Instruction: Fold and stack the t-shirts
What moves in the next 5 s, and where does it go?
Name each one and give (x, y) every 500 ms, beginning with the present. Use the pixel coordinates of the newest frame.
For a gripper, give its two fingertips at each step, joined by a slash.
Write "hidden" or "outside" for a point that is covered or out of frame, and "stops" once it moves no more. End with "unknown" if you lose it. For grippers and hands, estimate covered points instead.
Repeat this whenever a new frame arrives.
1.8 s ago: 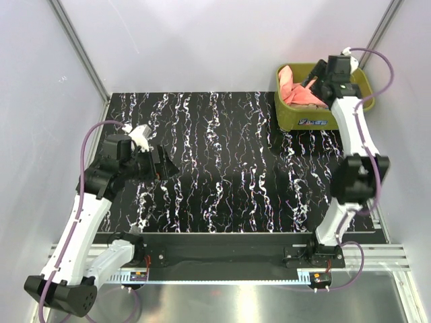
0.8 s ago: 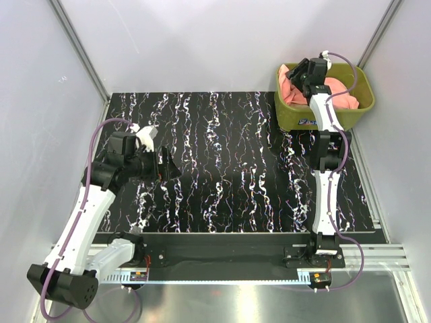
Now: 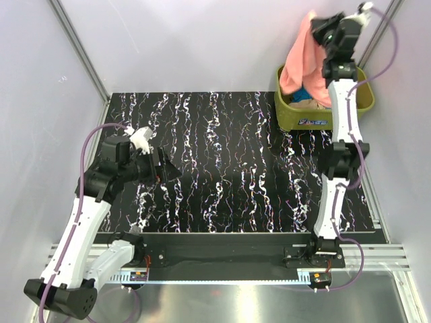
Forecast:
salmon pink t-shirt: (308, 67) (269, 66) (220, 157) (199, 196) (200, 195) (204, 184) (219, 163) (188, 174) (188, 178) (197, 177) (207, 173)
robot's left gripper: (163, 175)/(181, 173) (156, 172)/(174, 169) (171, 185)/(190, 178) (136, 199)/(154, 183) (137, 203)/(147, 192) (138, 163)/(138, 163) (107, 111)/(107, 111) (121, 121)/(132, 116) (126, 173)/(140, 164) (142, 198)/(151, 190) (169, 189)/(180, 183)
robot's right gripper: (313, 18)/(313, 18) outside (252, 164)/(266, 171) (251, 178)/(268, 182) (257, 180)/(266, 182) (269, 172)/(269, 172) (288, 160)/(288, 160) (249, 131)/(262, 134) (259, 188)/(271, 190) (255, 200)/(263, 204) (281, 191)/(281, 191)

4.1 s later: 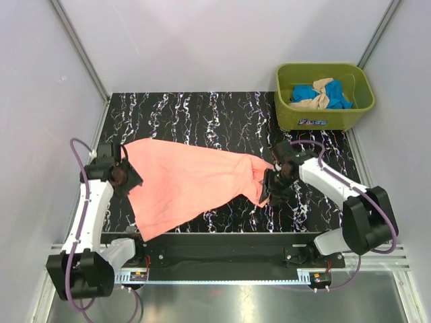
salmon pink t-shirt: (189, 180) (200, 176) (210, 172) (209, 168) (208, 167) (208, 167) (207, 164) (208, 166) (209, 169) stops
robot's left gripper: (129, 192)/(140, 183) (148, 199)/(158, 190) (176, 177)/(186, 171) (165, 180)/(178, 174) (150, 214)/(161, 205) (159, 208)/(163, 205) (152, 185)/(152, 185) (155, 181)/(155, 181) (143, 148)/(143, 148) (144, 178)/(144, 178) (147, 180)/(147, 180)
robot's right gripper: (260, 202)/(269, 204) (257, 197)/(261, 199) (283, 191)/(284, 191) (281, 187)/(291, 193) (279, 184)/(289, 190) (279, 185)/(289, 191) (282, 183)/(292, 190) (280, 193)/(280, 193) (271, 179)/(271, 179) (261, 195)/(267, 198) (273, 211)/(282, 216)

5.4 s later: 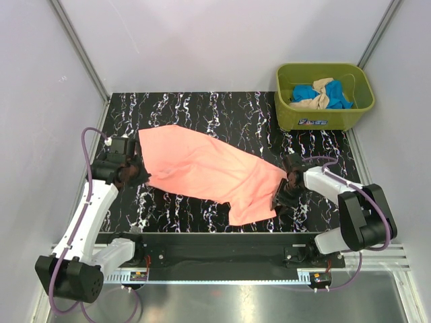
robot's left gripper: (147, 179)/(147, 179) (142, 178)/(142, 178) (140, 173)/(140, 173) (139, 174)/(139, 174) (142, 173)/(142, 173) (144, 177)/(144, 177) stops
robot's right gripper: (272, 209)/(278, 213) (268, 208)/(273, 212) (272, 212)/(273, 213) (269, 203)/(269, 203) (262, 176)/(262, 176) (262, 202)/(262, 202) (256, 195)/(260, 197) (253, 188)/(259, 193) (255, 188)/(260, 192) (261, 188)/(265, 192) (262, 185)/(263, 187)

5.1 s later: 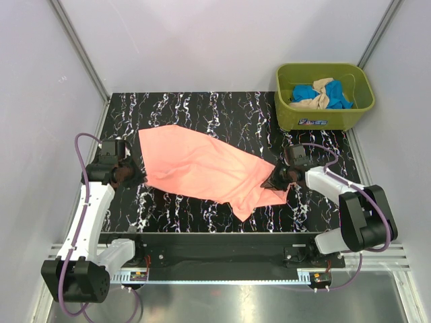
salmon pink t-shirt: (209, 170) (215, 163) (211, 128) (208, 128) (208, 183) (208, 184) (210, 169) (208, 171) stops
robot's left gripper: (145, 179)/(145, 179) (142, 172)/(142, 172) (104, 86)/(104, 86) (57, 89)/(57, 89) (49, 101)/(49, 101) (120, 129)/(120, 129) (135, 134)/(135, 134) (130, 134)/(130, 134) (130, 126)/(130, 126) (128, 132)/(128, 132) (128, 136)/(128, 136)
robot's right gripper: (262, 186)/(262, 186) (264, 138)/(264, 138) (294, 67)/(294, 67) (355, 68)/(355, 68) (344, 59)/(344, 59) (265, 91)/(265, 91) (257, 92)/(257, 92) (259, 109)/(259, 109) (263, 111)/(263, 111) (263, 133)/(263, 133) (264, 145)/(264, 145)

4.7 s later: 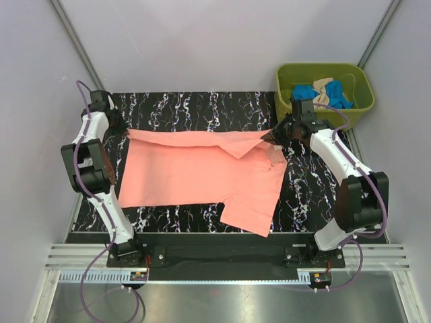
robot's left gripper: (127, 133)/(127, 133) (127, 138)/(127, 138) (127, 147)/(127, 147) (128, 153)/(128, 153) (118, 161)/(127, 156) (143, 153)/(146, 151) (139, 152)/(142, 149) (137, 152)/(142, 148) (134, 145)/(137, 142) (135, 151)/(138, 147) (128, 149)/(131, 145)
robot's right gripper: (262, 139)/(262, 139) (264, 149)/(264, 149) (265, 155)/(265, 155) (265, 157)/(265, 157) (265, 166)/(270, 171) (268, 147)/(279, 153) (264, 141)/(273, 145) (262, 127)/(262, 127) (262, 131)/(262, 131) (264, 134)/(264, 134) (262, 128)/(262, 128)

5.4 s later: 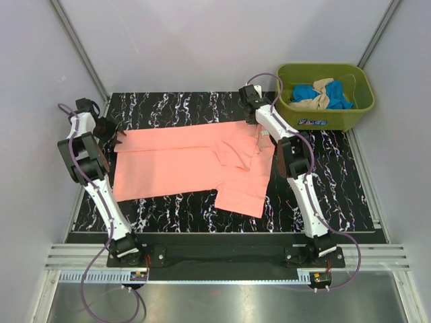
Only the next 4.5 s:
robot's left gripper: (121, 142)/(125, 135) (114, 134)/(124, 125) (112, 147)/(118, 141) (112, 157)/(119, 150) (111, 158)/(118, 151) (112, 153)/(118, 148) (115, 150)/(116, 149) stops
robot's right gripper: (256, 122)/(257, 122) (242, 107)/(251, 107) (246, 123)/(255, 124) (255, 124)/(262, 125) (253, 124)/(261, 126) (252, 124)/(260, 125) (256, 123)/(261, 124) (258, 125)/(258, 125) (261, 123)/(261, 123) (257, 119)/(263, 120)

